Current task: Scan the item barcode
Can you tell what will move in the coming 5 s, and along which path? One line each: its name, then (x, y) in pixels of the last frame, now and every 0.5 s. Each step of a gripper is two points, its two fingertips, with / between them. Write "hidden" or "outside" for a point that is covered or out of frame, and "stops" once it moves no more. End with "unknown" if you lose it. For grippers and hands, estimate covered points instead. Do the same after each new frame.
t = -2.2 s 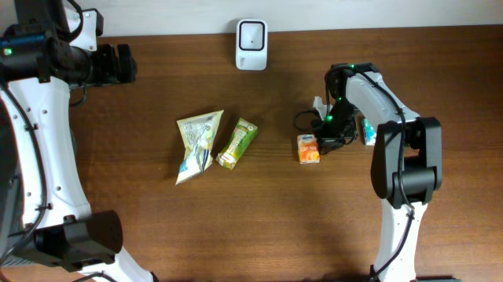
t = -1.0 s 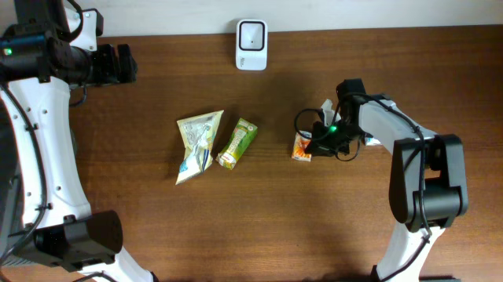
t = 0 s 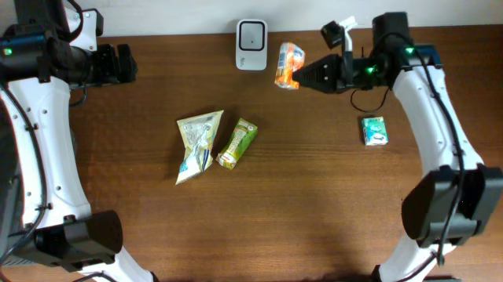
small orange pack: (289, 66) hidden hidden hidden hidden hidden (357, 135) (355, 134) (355, 134) (355, 134) hidden
green snack pouch: (237, 143) (237, 143) (237, 143) (237, 143) (237, 143) (237, 143) (237, 143) (237, 143) (241, 145) (249, 147) (253, 148)
robot's right gripper: (293, 77)/(293, 77) (281, 68)/(281, 68) (267, 33)/(267, 33) (258, 35)/(258, 35) (266, 36)/(266, 36) (327, 81)/(327, 81) (354, 132)/(372, 130) (258, 111)/(276, 108) (217, 147)/(221, 146) (268, 142)/(273, 141) (251, 115)/(264, 107)

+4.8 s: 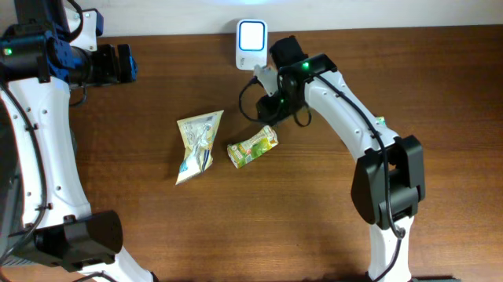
green snack pouch: (252, 146) (255, 151) (256, 154) (254, 147) (250, 128) (267, 89) (286, 94) (277, 66) (267, 37) (255, 23) (321, 95)
robot's right gripper: (259, 117)/(272, 109) (263, 144)/(275, 140) (270, 154)/(290, 141) (269, 166)/(277, 156) (261, 141)/(262, 141) (273, 109)/(273, 109) (294, 103)/(295, 103) (278, 20)/(278, 20) (273, 32)/(273, 31) (277, 35)/(277, 34) (327, 112)/(327, 111)

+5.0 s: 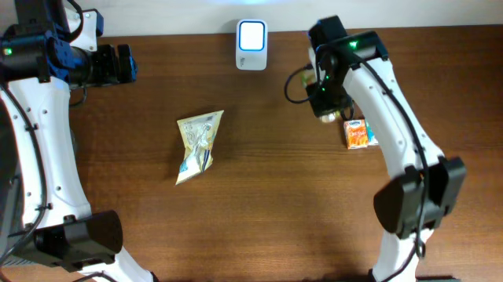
small orange pack: (355, 134) (358, 135) (388, 142) (406, 146) (406, 146) (406, 146) (406, 146) (406, 146) (406, 146) (406, 146) hidden
small teal pack: (376, 131) (377, 131) (410, 138) (429, 143) stops
green snack pouch: (321, 95) (329, 128) (362, 134) (382, 137) stops
large pale yellow bag: (197, 145) (197, 145) (197, 145) (197, 145) (197, 147) (222, 146) (259, 139) (261, 138) (263, 137) (264, 136) (269, 139)
robot's right gripper: (327, 112)/(327, 111) (336, 142)/(336, 142) (379, 144)/(384, 145) (325, 99)/(356, 110) (202, 144)/(221, 141) (252, 154)/(252, 154) (266, 102)/(281, 98) (262, 133)/(263, 133) (263, 125)/(264, 125) (255, 136)/(272, 137) (295, 128)/(329, 138)

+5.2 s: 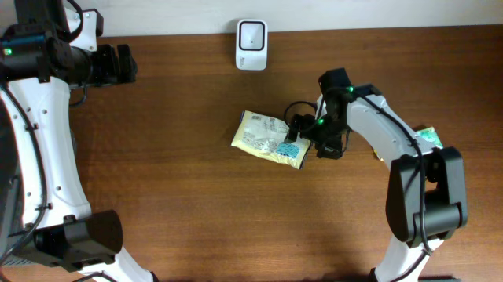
large pale yellow bag: (271, 139) (268, 135) (264, 127) (274, 103) (287, 68) (283, 40) (273, 16) (265, 11) (254, 29) (359, 95) (373, 117)
robot's right gripper: (285, 141)/(315, 154) (272, 133)/(291, 144) (279, 136)/(279, 136) (304, 85)/(304, 85) (301, 77)/(301, 77) (276, 10)/(276, 10) (268, 9)/(268, 9) (259, 8)/(259, 8) (265, 24)/(265, 24) (385, 93)/(386, 93) (430, 118)/(446, 149)

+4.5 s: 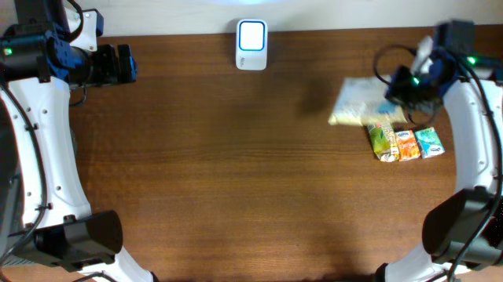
large pale yellow bag: (367, 101) (373, 118) (369, 131) (347, 139) stops
robot's left gripper: (91, 74)/(135, 67) (91, 74)/(135, 67) (91, 74)/(135, 67) (91, 74)/(135, 67) (91, 74)/(135, 67) (91, 75)/(135, 68) (91, 75)/(135, 67) (107, 110)/(150, 104) (127, 158)/(170, 165) (128, 175)/(172, 181) (128, 175)/(172, 181)
robot's right gripper: (391, 100)/(391, 100) (430, 118)/(446, 149) (445, 78)/(476, 107) (348, 105)/(390, 105) (339, 124)/(384, 108) (342, 173)/(384, 162) stops

